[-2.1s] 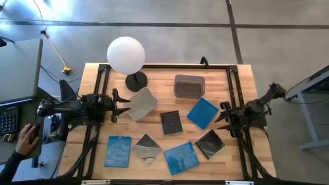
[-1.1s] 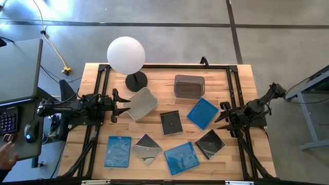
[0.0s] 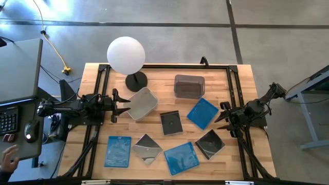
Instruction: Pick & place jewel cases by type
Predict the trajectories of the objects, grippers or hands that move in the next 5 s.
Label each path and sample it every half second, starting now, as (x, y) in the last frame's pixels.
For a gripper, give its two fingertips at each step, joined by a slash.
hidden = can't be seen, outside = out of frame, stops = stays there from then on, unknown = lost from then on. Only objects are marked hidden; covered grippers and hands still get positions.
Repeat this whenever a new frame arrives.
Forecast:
robot's left gripper: (131, 102)/(131, 109) (131, 102)/(131, 109) (131, 102)/(131, 108) (128, 93)/(130, 98) (128, 92)/(130, 98) (129, 95)/(129, 99) (131, 98)/(131, 101) (131, 102)/(130, 107) (143, 114)/(141, 120) (161, 123)/(162, 128) (161, 128)/(164, 132)
robot's right gripper: (217, 129)/(215, 123) (217, 129)/(215, 123) (217, 129)/(215, 123) (217, 129)/(215, 123) (217, 129)/(215, 123) (217, 131)/(214, 126) (217, 130)/(214, 125) (218, 126)/(216, 120) (212, 112)/(212, 106) (198, 118)/(198, 112) (190, 129)/(188, 124)

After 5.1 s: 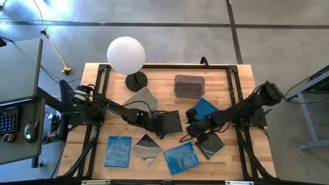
black CD jewel case: (171, 123) (171, 123) (172, 125) (172, 128) (173, 131) (172, 137) (173, 142) stops
robot's left gripper: (161, 128)/(164, 131) (160, 122)/(165, 124) (162, 122)/(166, 124) (165, 124)/(168, 126) (166, 127)/(169, 129) (166, 131)/(169, 135) (164, 137)/(167, 140) (163, 135)/(167, 138) (164, 134)/(167, 137) stops
robot's right gripper: (188, 129)/(186, 124) (185, 124)/(181, 119) (180, 130)/(176, 125) (179, 135)/(175, 130) (181, 138)/(176, 134) (179, 145)/(175, 139) (185, 152)/(181, 146) (183, 151)/(179, 145) (180, 151)/(176, 146) (177, 141)/(174, 137) (178, 143)/(176, 139)

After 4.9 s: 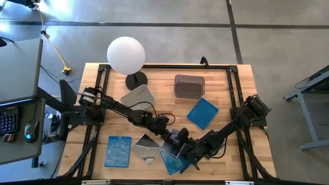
black CD jewel case: (174, 143) (175, 144) (170, 136) (156, 115) (144, 104) (139, 104) stops
robot's left gripper: (166, 134)/(170, 136) (167, 133)/(170, 136) (169, 126)/(171, 129) (156, 113)/(154, 118) (148, 113)/(146, 118) (145, 112)/(144, 117) (145, 111)/(144, 116) (144, 112)/(144, 116) (139, 126)/(140, 131) (135, 140)/(138, 144) (139, 133)/(142, 136)
robot's right gripper: (178, 143)/(175, 139) (179, 143)/(178, 142) (178, 142)/(177, 141) (157, 117)/(156, 116) (147, 100)/(147, 99) (146, 102)/(145, 101) (147, 102)/(146, 99) (150, 109)/(148, 105) (159, 135)/(156, 131) (158, 159)/(155, 155) (159, 154)/(157, 149)

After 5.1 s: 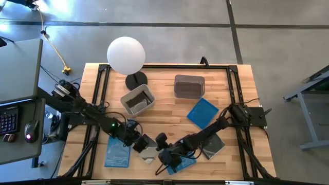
reflective CD jewel case: (147, 149) (148, 150) (149, 152) (148, 152) (148, 154) (148, 156) (146, 155) (146, 154) (148, 154) (147, 142) (146, 124)
blue Blu-ray case: (178, 157) (178, 157) (181, 158) (182, 158) (187, 161) (193, 165) stops
robot's left gripper: (138, 134)/(142, 137) (140, 139)/(144, 142) (140, 140)/(144, 142) (142, 141)/(146, 143) (146, 143)/(149, 145) (146, 139)/(150, 141) (147, 138)/(151, 140) (147, 138)/(151, 140) (149, 134)/(152, 136) (147, 125)/(148, 129) (143, 119)/(143, 124)
robot's right gripper: (159, 154)/(157, 149) (160, 156)/(156, 152) (160, 155)/(156, 152) (159, 151)/(155, 149) (156, 140)/(153, 137) (158, 146)/(155, 143) (156, 146)/(155, 144) (156, 147)/(156, 147) (158, 147)/(158, 147) (158, 137)/(158, 137) (155, 121)/(155, 121)

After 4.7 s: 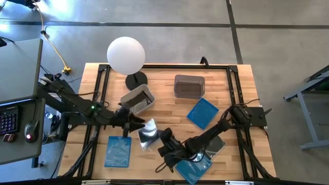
reflective CD jewel case: (149, 135) (144, 117) (138, 106) (138, 102) (138, 103) (138, 104) (138, 104) (138, 104) (138, 103) stops
robot's right gripper: (158, 131)/(158, 130) (154, 115)/(154, 114) (147, 103)/(147, 102) (147, 95)/(146, 93) (151, 96)/(150, 94) (148, 113)/(147, 110) (143, 114)/(141, 111) (143, 112)/(141, 109) (142, 112)/(140, 109) (142, 107)/(141, 104) (141, 104)/(140, 103)

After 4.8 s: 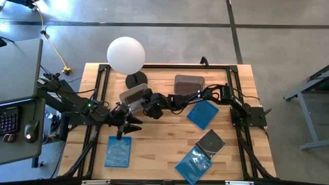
reflective CD jewel case: (137, 101) (137, 101) (138, 100) (142, 96) (142, 98) (137, 104) (135, 104) stops
robot's right gripper: (142, 106)/(141, 103) (141, 102)/(141, 101) (142, 101)/(142, 100) (147, 100)/(147, 100) (149, 99)/(148, 99) (141, 107)/(141, 106) (137, 104)/(137, 102) (141, 102)/(140, 100) (145, 107)/(144, 105) (154, 116)/(152, 114) (184, 129)/(184, 125)

